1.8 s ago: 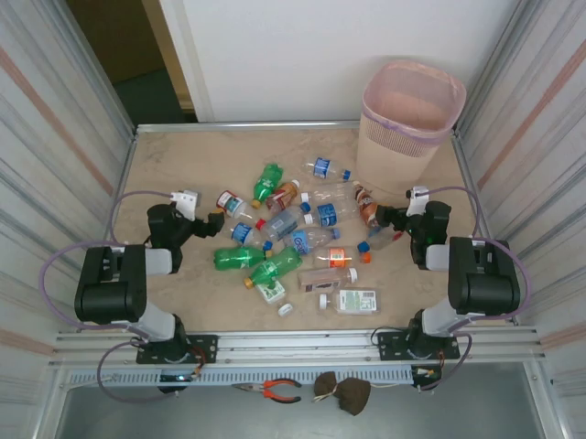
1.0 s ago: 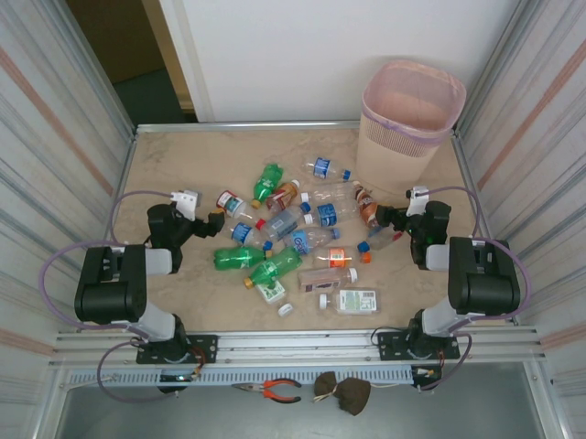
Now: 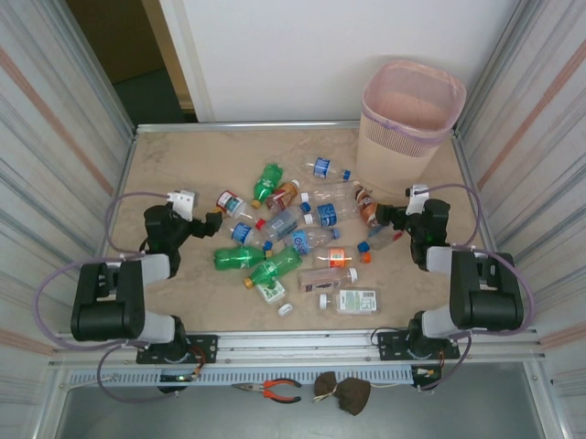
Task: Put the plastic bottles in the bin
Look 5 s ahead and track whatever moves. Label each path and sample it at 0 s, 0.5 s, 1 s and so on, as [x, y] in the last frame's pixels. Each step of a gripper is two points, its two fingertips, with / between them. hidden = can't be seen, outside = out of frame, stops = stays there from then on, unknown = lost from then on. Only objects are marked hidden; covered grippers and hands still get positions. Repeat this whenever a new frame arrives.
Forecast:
green bottle with yellow cap: [275, 267] [275, 267] [275, 267] [275, 267] [275, 267] [275, 268] [276, 270] [274, 267] [263, 251] [296, 159] [370, 102]
robot's left gripper: [191, 201]/[219, 210] [187, 200]/[217, 204] [179, 200]/[210, 199] [179, 201]/[206, 202] [161, 203]/[187, 200] stops
robot's right gripper: [381, 203]/[410, 201] [357, 208]/[385, 196] [318, 222]/[331, 194] [292, 259]/[285, 227] [286, 280]/[271, 251] [283, 287]/[269, 263] [281, 284]/[270, 264] [278, 280]/[269, 263] [269, 260]/[263, 240] [270, 180]/[280, 160] [360, 95]/[379, 96]

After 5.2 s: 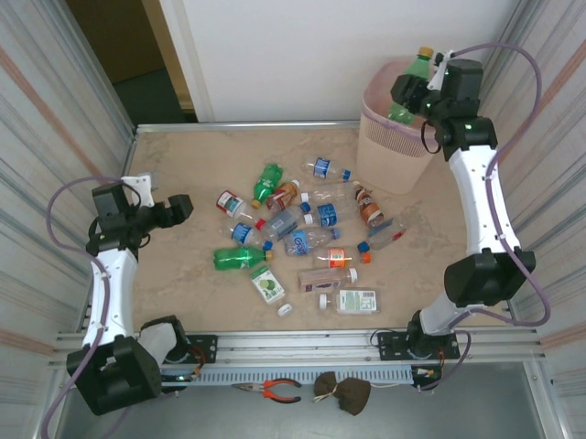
pink bin with liner: [408, 124] [408, 124] [409, 125] [409, 126] [412, 128] [417, 132] [421, 135] stops
robot's right gripper: [399, 84]/[417, 92] [406, 85]/[421, 95] [403, 106]/[417, 116] [397, 134]/[413, 141] [407, 157]/[424, 161] [410, 161]/[435, 165] [412, 147]/[438, 152] [421, 125]/[449, 130] [417, 119]/[447, 124] [407, 173]/[434, 184] [396, 213]/[417, 231]

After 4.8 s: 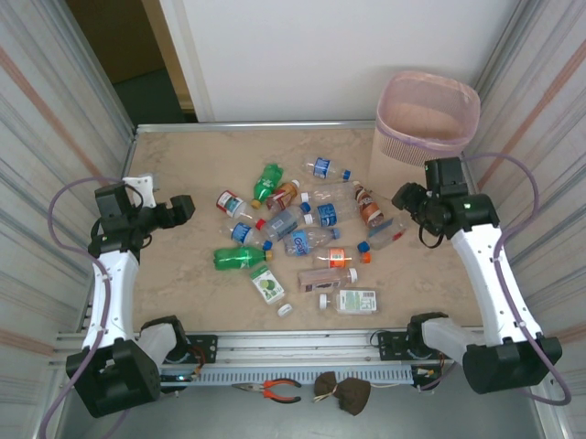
clear bottle with blue cap: [386, 232] [386, 232] [386, 232] [388, 234] [389, 234] [398, 232] [415, 204] [433, 157] [451, 111] [435, 95] [416, 95]
robot's right gripper: [402, 200]/[424, 217] [389, 222]/[406, 241] [377, 225]/[394, 243] [373, 232]/[388, 248] [374, 235]/[387, 248] [383, 230]/[396, 243] [396, 213]/[413, 223] [422, 169]/[443, 178] [435, 115]/[454, 125] [428, 81]/[445, 89] [400, 96]/[415, 103]

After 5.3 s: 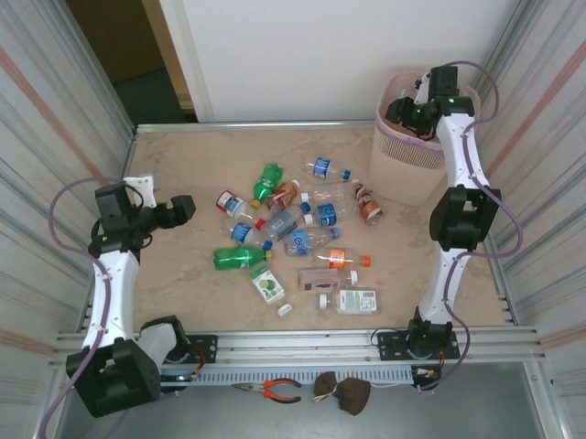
robot's left gripper: [167, 204]/[192, 201] [167, 204]/[193, 201] [168, 205]/[193, 201] [169, 205]/[194, 201] [177, 205]/[201, 203] [220, 219]/[242, 231] [238, 239]/[245, 266] [233, 241]/[237, 269] [236, 245]/[238, 270] [237, 253]/[239, 270] [236, 243]/[238, 260]
robot's right gripper: [389, 116]/[403, 123] [381, 141]/[396, 148] [377, 153]/[397, 160] [380, 148]/[402, 154] [396, 113]/[422, 119] [402, 100]/[431, 106] [405, 116]/[436, 122] [416, 128]/[448, 133] [417, 127]/[449, 133] [418, 128]/[451, 135] [425, 129]/[459, 136]

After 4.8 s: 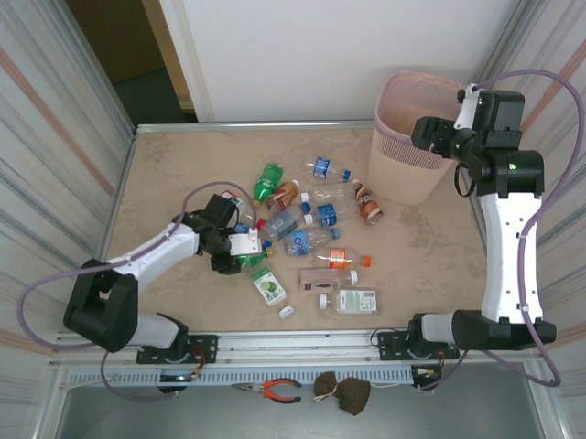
green bottle with yellow cap: [243, 257] [246, 244] [268, 209] [290, 207] [303, 204] [305, 201] [321, 178] [357, 144] [398, 109] [402, 116] hidden
robot's left gripper: [237, 250]/[238, 267] [237, 237]/[240, 254] [258, 208]/[264, 227] [284, 199]/[287, 221] [302, 201]/[302, 225] [302, 196]/[303, 223] [292, 180]/[299, 221] [267, 171]/[285, 206] [247, 174]/[270, 199] [245, 186]/[268, 206] [246, 194]/[268, 211]
robot's right gripper: [422, 129]/[455, 135] [416, 134]/[449, 138] [376, 161]/[400, 139] [323, 209]/[329, 167] [300, 227]/[298, 186] [299, 219]/[299, 189] [309, 197]/[313, 170] [373, 100]/[389, 90] [416, 72]/[431, 80] [387, 123]/[400, 131] [374, 150]/[387, 157]

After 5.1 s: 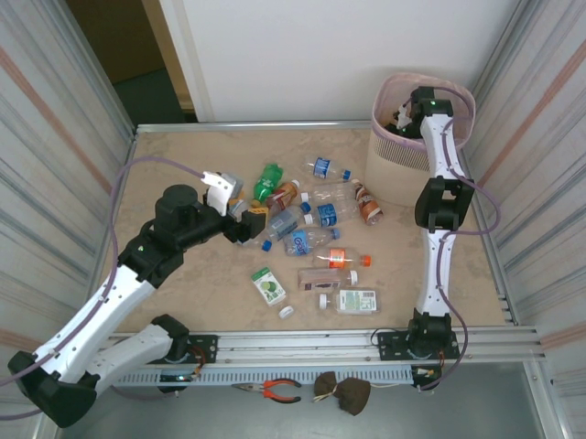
clear bottle with lime label: [271, 291] [271, 291] [271, 291] [271, 291] [271, 291] [271, 291] [272, 290] [272, 289] [273, 287] [282, 249] [288, 229]
robot's left gripper: [245, 195]/[267, 212] [244, 196]/[266, 212] [243, 199]/[265, 213] [242, 218]/[263, 224] [244, 264]/[267, 264] [236, 290]/[264, 277] [249, 289]/[277, 273] [260, 288]/[281, 275] [261, 284]/[279, 273] [271, 238]/[291, 236] [283, 218]/[297, 236]
robot's right gripper: [373, 150]/[387, 157] [372, 150]/[393, 159] [380, 129]/[402, 139] [393, 103]/[417, 113] [399, 91]/[427, 98] [407, 90]/[437, 97] [405, 89]/[435, 95] [404, 94]/[433, 99] [403, 105]/[433, 108] [356, 148]/[383, 142] [310, 182]/[335, 173]

